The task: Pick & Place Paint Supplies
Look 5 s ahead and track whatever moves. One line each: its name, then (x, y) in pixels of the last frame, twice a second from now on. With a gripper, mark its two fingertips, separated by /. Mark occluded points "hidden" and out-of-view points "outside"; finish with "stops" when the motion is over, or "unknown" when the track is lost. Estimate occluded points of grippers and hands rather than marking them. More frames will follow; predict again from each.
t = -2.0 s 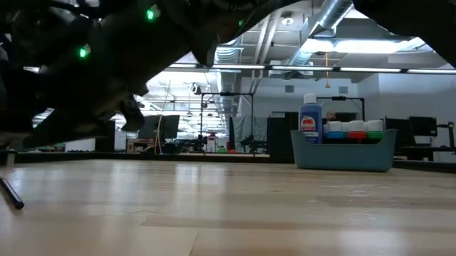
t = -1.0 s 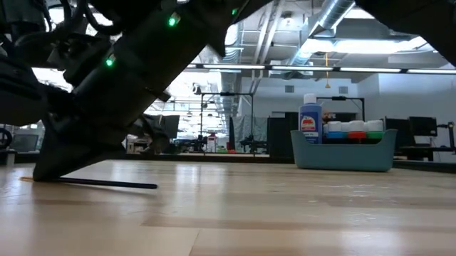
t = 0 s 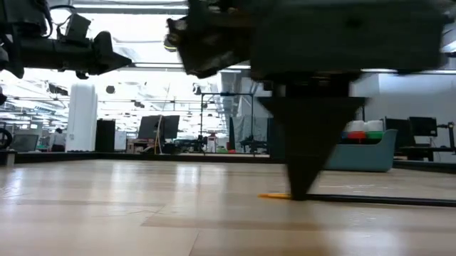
black paintbrush with orange bristles: (361, 199) (366, 200) (366, 200) (368, 200) (369, 200) (370, 201) hidden hidden hidden hidden hidden
right gripper: (299, 200)/(299, 196) (309, 202)/(306, 197) (299, 153)/(295, 149) (291, 172)/(288, 168) (283, 191)/(282, 187) (279, 203)/(278, 198) outside outside outside outside outside

